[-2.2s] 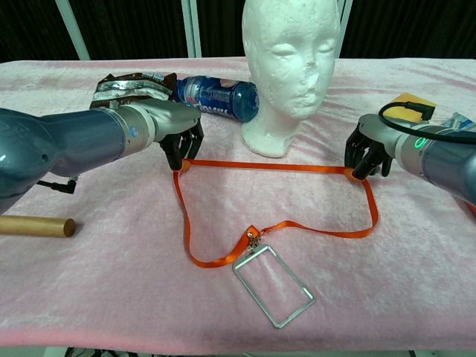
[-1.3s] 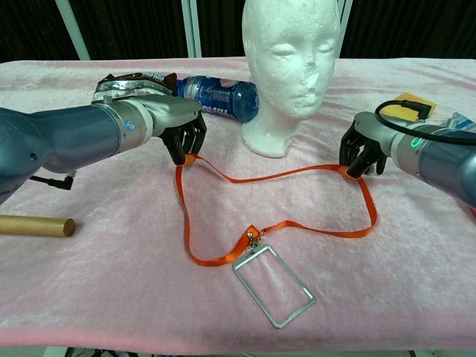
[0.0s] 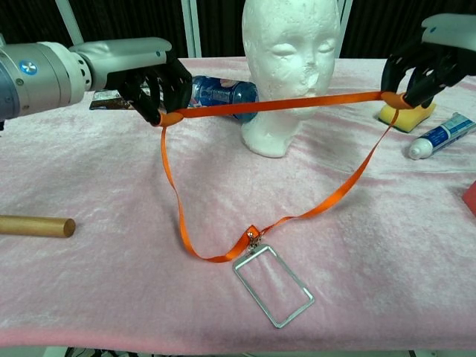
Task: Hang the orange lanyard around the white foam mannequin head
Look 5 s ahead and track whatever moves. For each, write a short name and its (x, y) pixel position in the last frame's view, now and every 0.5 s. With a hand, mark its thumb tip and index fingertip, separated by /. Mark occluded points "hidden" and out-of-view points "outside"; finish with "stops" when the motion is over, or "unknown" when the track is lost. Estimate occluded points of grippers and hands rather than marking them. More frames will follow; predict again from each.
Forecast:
orange lanyard with badge holder: (275, 199) (289, 155) (297, 112) (295, 94) (288, 94) (280, 94) (274, 94) (270, 95) (271, 109) (271, 126) (271, 126)
left robot hand: (182, 116)/(179, 112) (205, 56)/(202, 51) outside outside outside outside outside outside (213, 22)/(205, 6) (216, 26)/(204, 0) (161, 17)/(154, 0)

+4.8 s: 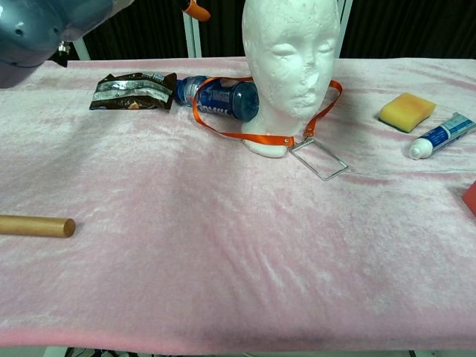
orange lanyard with badge holder: (271, 126) (271, 126) (271, 126) (271, 126) (271, 126) (271, 126) (271, 126) (271, 126) (270, 128) (272, 132) (276, 144)
left robot hand: (209, 18)/(199, 0) (119, 17)/(115, 0) outside outside outside outside outside outside outside outside outside
right robot hand: outside outside outside (407, 138)/(377, 141) (360, 147)/(333, 149) (339, 154)/(316, 156) (345, 167)/(327, 176) (342, 169)/(326, 180) (332, 167)/(317, 178) (336, 178)/(321, 190) (331, 199)/(316, 213)

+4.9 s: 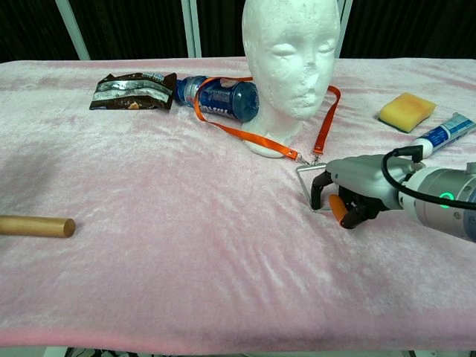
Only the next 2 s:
orange lanyard with badge holder: (275, 141) (281, 159) (282, 163) stops
right robot hand: (332, 196)/(315, 208) (325, 219)/(319, 243) (327, 219)/(314, 231) (341, 208)/(313, 163) outside

